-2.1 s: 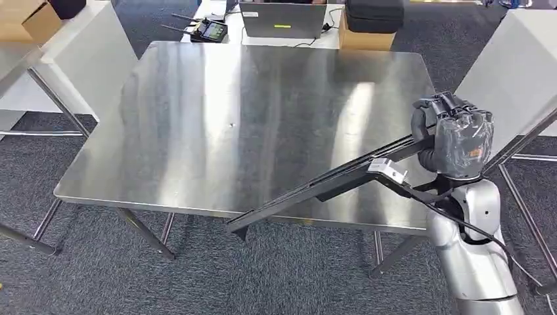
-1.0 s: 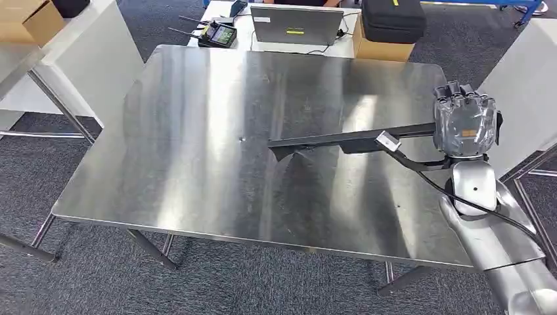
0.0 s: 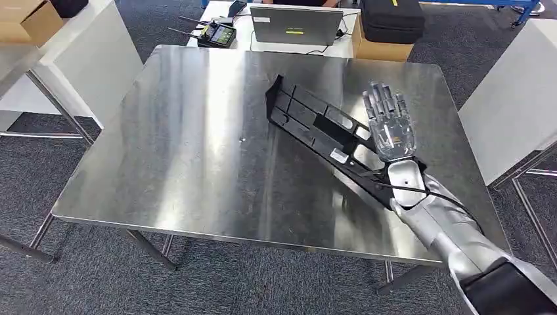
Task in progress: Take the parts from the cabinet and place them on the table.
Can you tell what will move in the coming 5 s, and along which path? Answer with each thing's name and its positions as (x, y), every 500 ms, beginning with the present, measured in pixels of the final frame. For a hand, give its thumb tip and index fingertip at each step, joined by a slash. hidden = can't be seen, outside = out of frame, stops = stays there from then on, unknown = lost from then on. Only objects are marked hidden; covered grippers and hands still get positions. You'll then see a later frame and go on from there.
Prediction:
black plastic license plate holder: (342, 142) (329, 150) (317, 158) (314, 159) (314, 159) (314, 159) (314, 159) (314, 158) (312, 153) (307, 142) (316, 126)
right robot hand: (373, 138)/(365, 93) (363, 153)/(358, 115) (352, 168)/(351, 137) (345, 161)/(350, 124) (339, 148)/(351, 102) (330, 145)/(351, 94) (314, 155)/(348, 105) (304, 171)/(354, 124) (321, 212)/(390, 175) (332, 223)/(407, 189) (334, 224)/(411, 190)

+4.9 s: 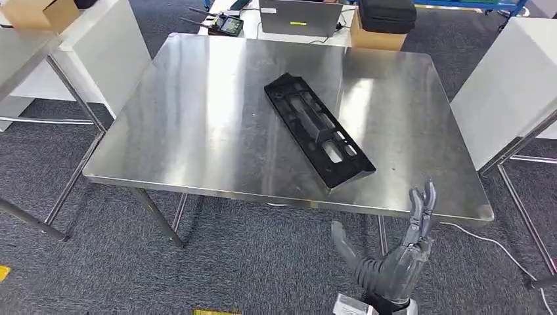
black plastic license plate holder: (319, 130) (307, 112) (314, 95) (318, 81) (319, 67) (314, 48) (314, 35) (316, 26) (319, 17) (317, 12) (315, 8)
right robot hand: (335, 224)/(413, 190) (327, 225)/(399, 191) (325, 260)/(375, 234) (323, 280)/(360, 260) outside outside outside outside outside outside outside

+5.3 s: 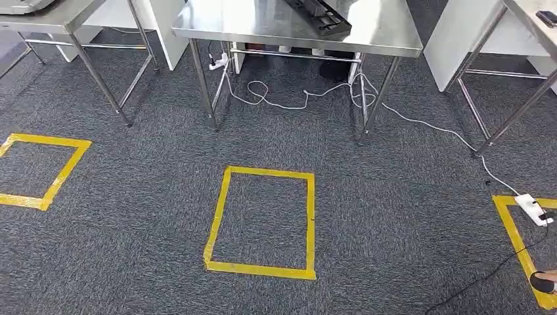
black plastic license plate holder: (313, 6) (314, 5) (314, 3) (337, 6) (385, 13) (446, 27) (497, 39) hidden hidden hidden hidden

